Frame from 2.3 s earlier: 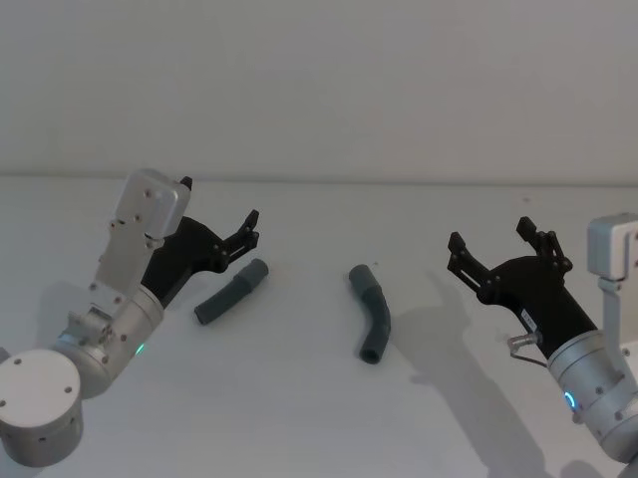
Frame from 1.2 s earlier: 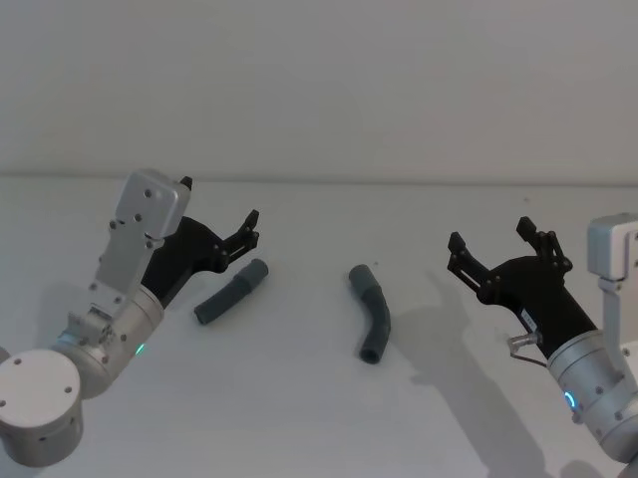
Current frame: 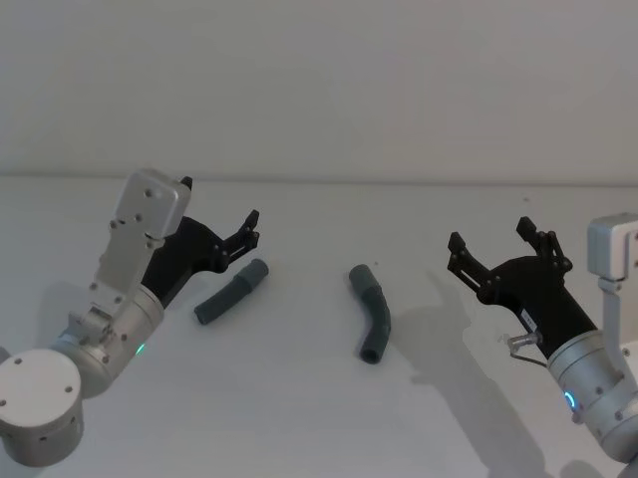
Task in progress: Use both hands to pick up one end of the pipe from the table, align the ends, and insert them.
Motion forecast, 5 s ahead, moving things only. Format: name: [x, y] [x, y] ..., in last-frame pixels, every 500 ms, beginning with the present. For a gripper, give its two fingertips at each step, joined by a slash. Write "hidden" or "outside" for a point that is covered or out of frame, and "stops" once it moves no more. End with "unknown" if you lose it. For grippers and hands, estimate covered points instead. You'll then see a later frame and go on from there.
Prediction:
robot's left gripper: [192, 182]/[255, 216] [203, 195]/[263, 229] [207, 225]/[261, 262] [207, 239]/[258, 277] [209, 255]/[259, 293] [207, 263]/[255, 299] [210, 267]/[256, 303] [213, 272]/[259, 306] stops

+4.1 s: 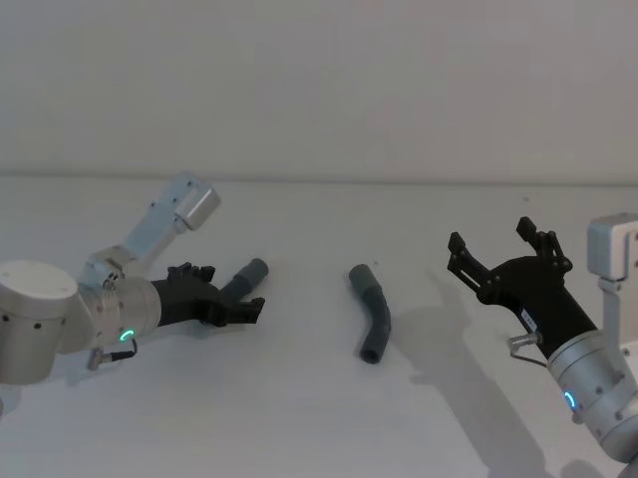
robot's left gripper: [214, 273]/[260, 306] [215, 274]/[260, 306] [216, 274]/[261, 307] [220, 278]/[264, 310] [224, 279]/[266, 309] [227, 280]/[266, 307] [230, 282]/[264, 306] [233, 283]/[263, 305] [234, 285]/[260, 303] stops
robot's right gripper: [455, 234]/[523, 218] [455, 234]/[523, 218] [455, 234]/[523, 218] [455, 234]/[523, 218] [455, 234]/[523, 218] [455, 234]/[523, 218] [455, 234]/[523, 218] [435, 230]/[501, 213] [410, 240]/[476, 226] [393, 268]/[458, 255] [379, 288]/[443, 273]

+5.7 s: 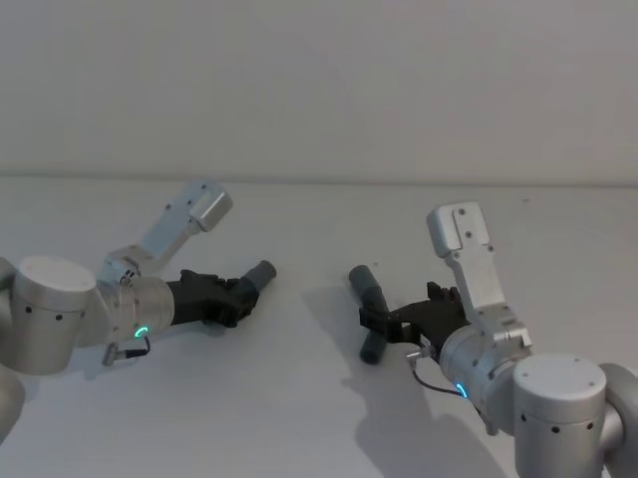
gray hose with white connector: [247, 288] [247, 288] [247, 288] [247, 288] [247, 288] [247, 288] [247, 288] [247, 288] [251, 281] [269, 248] [289, 215]
bent gray hose with socket: [377, 314] [377, 314] [377, 314] [377, 314] [377, 314] [377, 314] [377, 313] [380, 313] [382, 307] [385, 278] [387, 258]
robot's left gripper: [239, 289]/[253, 299] [239, 289]/[253, 299] [239, 289]/[253, 299] [239, 289]/[253, 299] [239, 289]/[253, 299] [239, 289]/[253, 299] [239, 289]/[253, 299] [239, 289]/[253, 299] [241, 288]/[255, 298] [259, 253]/[273, 266] [282, 212]/[295, 228]
robot's right gripper: [366, 300]/[429, 284] [357, 305]/[418, 288] [354, 306]/[415, 291] [353, 304]/[414, 291] [355, 304]/[416, 293] [354, 310]/[415, 299] [362, 310]/[403, 302] [376, 309]/[389, 306] [378, 307]/[388, 305] [381, 277]/[391, 274] [381, 254]/[390, 251]

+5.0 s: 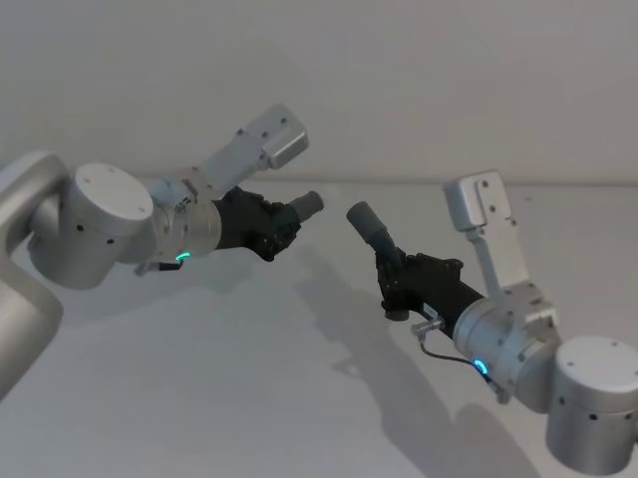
gray hose with white connector: [289, 215] [287, 222] [278, 245] [266, 273] [254, 293] [242, 313] [236, 323] [234, 325] [238, 324] [240, 328] [243, 329]
bent gray hose with socket: [387, 258] [390, 267] [395, 294] [401, 325] [398, 342] [396, 358] [386, 354] [377, 351] [372, 350] stops
robot's left gripper: [282, 212]/[295, 228] [279, 217]/[290, 234] [275, 237]/[283, 255] [259, 269]/[264, 289] [240, 298]/[241, 318] [235, 308]/[234, 328] [230, 317]/[227, 337] [229, 320]/[226, 339] [234, 319]/[230, 338] [236, 323]/[232, 342] [238, 324]/[234, 343]
robot's right gripper: [381, 254]/[390, 251] [383, 265]/[391, 260] [390, 294]/[396, 286] [399, 329]/[402, 319] [403, 355]/[405, 343] [397, 363]/[399, 352] [386, 359]/[388, 348] [378, 356]/[379, 345] [372, 355]/[374, 344] [368, 350]/[371, 340] [368, 351]/[370, 340]

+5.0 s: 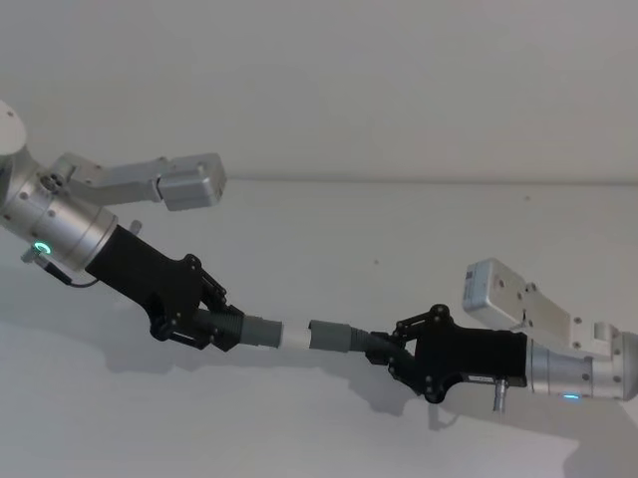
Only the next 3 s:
gray hose with white connector: [243, 329] [243, 329] [244, 330] [250, 333] [254, 341] stops
bent gray hose with socket: [369, 346] [371, 349] [375, 354] stops
robot's left gripper: [238, 324]/[234, 343] [237, 324]/[233, 343] [239, 326]/[235, 345] [247, 329]/[242, 348] [252, 337]/[247, 356] stops

